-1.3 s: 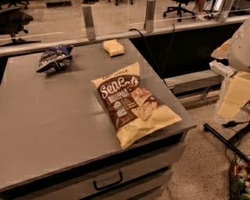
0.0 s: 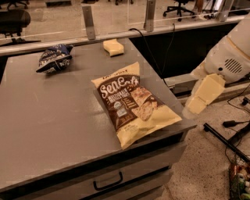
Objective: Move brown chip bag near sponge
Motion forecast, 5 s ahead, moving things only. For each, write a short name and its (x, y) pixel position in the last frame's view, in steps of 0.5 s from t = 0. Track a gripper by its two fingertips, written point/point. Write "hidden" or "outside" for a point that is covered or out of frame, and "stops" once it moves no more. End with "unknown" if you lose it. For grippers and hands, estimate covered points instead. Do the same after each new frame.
brown chip bag: (132, 105) (132, 105) (132, 105) (132, 105) (132, 105) (129, 108) (130, 106) (131, 103) (136, 95) (141, 88) (145, 81)
robot gripper: (187, 116)/(191, 75) (168, 115)/(177, 86) (154, 116)/(164, 96) (146, 123)/(157, 103) (143, 125)/(152, 111) (144, 125)/(148, 118) (145, 121)/(148, 117) (147, 115)/(149, 111) (153, 105)/(154, 102) (159, 97)/(159, 94) (161, 89)/(162, 86)

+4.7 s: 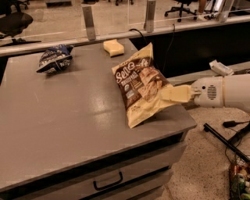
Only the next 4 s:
brown chip bag: (143, 86) (146, 78) (146, 72) (145, 68) stops
robot gripper: (161, 95)/(161, 92) (161, 87)/(162, 84) (161, 80)/(162, 78) (160, 75)/(161, 73) (159, 71)/(160, 69) (156, 72)/(160, 68) (154, 73)/(160, 67) (149, 71)/(158, 62) (148, 67)/(157, 56)

